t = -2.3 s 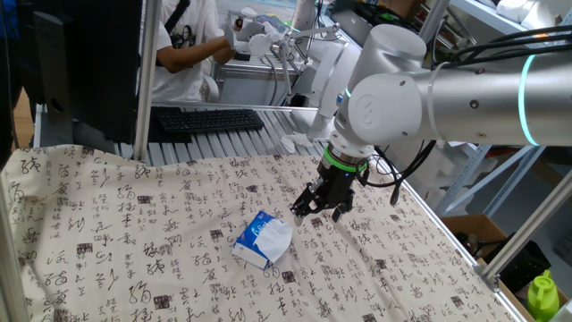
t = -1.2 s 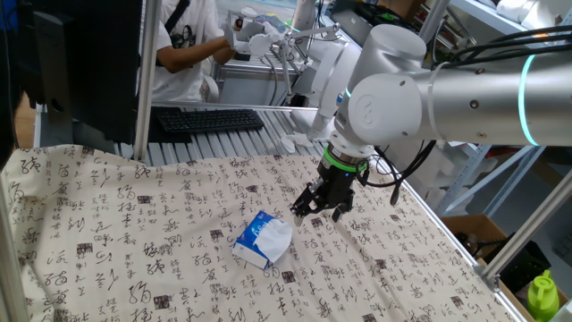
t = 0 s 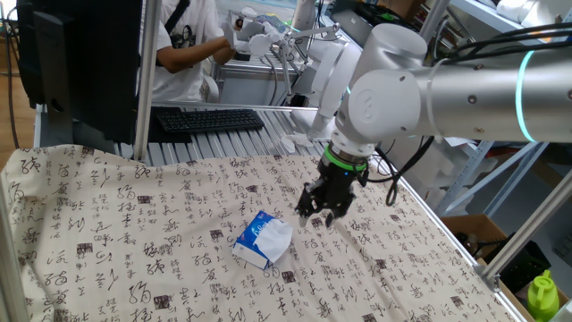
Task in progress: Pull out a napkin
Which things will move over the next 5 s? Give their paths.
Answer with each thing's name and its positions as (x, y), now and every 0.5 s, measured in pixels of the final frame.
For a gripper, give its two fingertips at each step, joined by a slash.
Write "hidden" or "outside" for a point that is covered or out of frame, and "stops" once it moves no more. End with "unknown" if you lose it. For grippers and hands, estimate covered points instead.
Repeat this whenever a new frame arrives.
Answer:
gripper: (298, 224)/(329, 225) (309, 227)/(316, 228) (312, 227)/(312, 227) stops

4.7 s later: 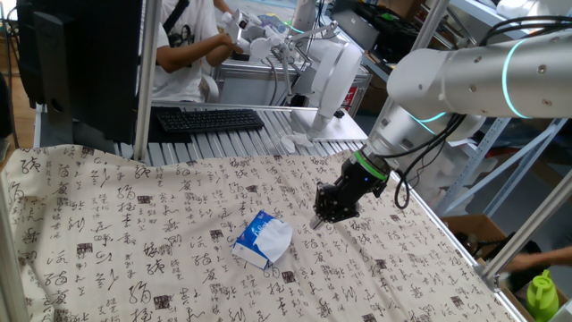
gripper: (311, 228)/(311, 228) (310, 228)/(310, 228) (310, 228)/(310, 228) (311, 228)/(311, 228) (310, 228)/(310, 228) (310, 228)/(310, 228) (309, 228)/(309, 228) (306, 234)/(306, 234) (303, 237)/(303, 237) (302, 240)/(302, 240) (304, 245)/(304, 245)

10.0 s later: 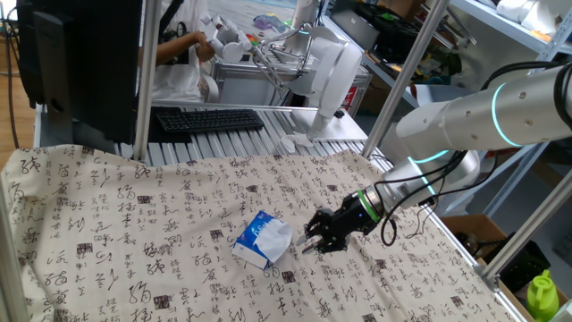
gripper: (297, 247)/(300, 251) (294, 242)/(303, 254) (291, 242)/(299, 255) (290, 245)/(293, 251) (287, 245)/(292, 254) (286, 244)/(293, 257) (284, 243)/(291, 256) (283, 241)/(290, 254) stops

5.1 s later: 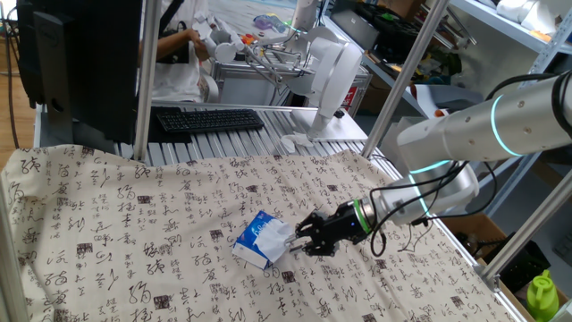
gripper: (285, 245)/(288, 251) (285, 244)/(288, 251) (285, 245)/(289, 251) (285, 245)/(288, 251) (285, 244)/(288, 251) (282, 244)/(286, 251) (280, 242)/(283, 249) (278, 241)/(282, 248) (277, 240)/(280, 246) (278, 242)/(279, 243) (279, 242)/(279, 242)

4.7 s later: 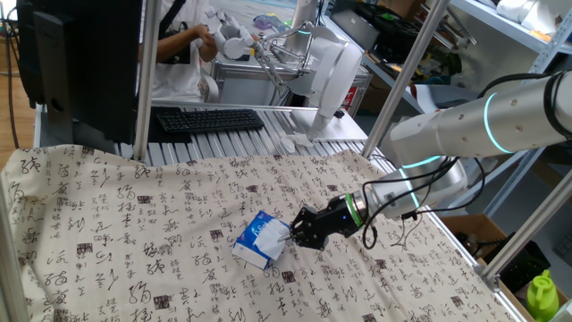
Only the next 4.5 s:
white napkin: (272, 238) (272, 237) (275, 236) (278, 235) (291, 233) (300, 232) (305, 235) (310, 237) stops
blue tissue pack: (260, 240) (260, 240) (260, 240) (260, 240) (270, 244) (276, 247) (279, 248) (283, 249) stops
gripper: (278, 242)/(278, 242) (281, 240)/(281, 240) (288, 235)/(288, 235) (297, 229)/(297, 229) (309, 221)/(309, 221) (316, 216)/(316, 216) (327, 214)/(327, 214) (335, 214)/(335, 214) (340, 215)/(340, 215) (341, 215)/(341, 215)

